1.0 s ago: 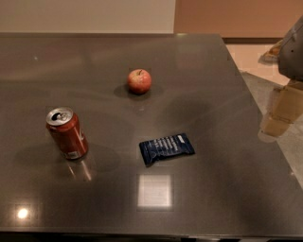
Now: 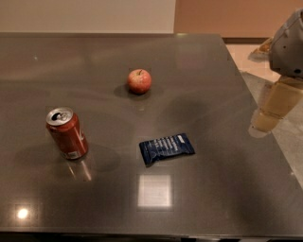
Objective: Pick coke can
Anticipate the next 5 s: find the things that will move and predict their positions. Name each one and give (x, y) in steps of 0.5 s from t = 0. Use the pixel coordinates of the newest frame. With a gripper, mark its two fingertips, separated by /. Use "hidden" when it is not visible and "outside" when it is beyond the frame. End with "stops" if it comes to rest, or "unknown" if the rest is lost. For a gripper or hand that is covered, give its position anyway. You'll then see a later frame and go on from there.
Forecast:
robot gripper: (256, 134)/(250, 56) (236, 134)/(227, 58) (211, 137)/(201, 63) (182, 134)/(177, 64) (156, 130)/(154, 63) (133, 138)/(126, 70) (109, 147)/(99, 77) (90, 149)/(78, 80) (98, 150)/(87, 79) (89, 150)/(77, 82) (79, 150)/(68, 86)

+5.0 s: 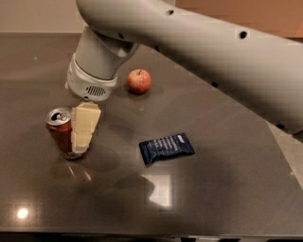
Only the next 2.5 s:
red coke can: (68, 134) (66, 133) (64, 131) (60, 126) (51, 114) (45, 106)
robot gripper: (79, 150)/(68, 86) (71, 147)/(62, 95) (63, 143)/(56, 104) (54, 137)/(49, 106) (44, 124)/(39, 92) (38, 116)/(32, 82)

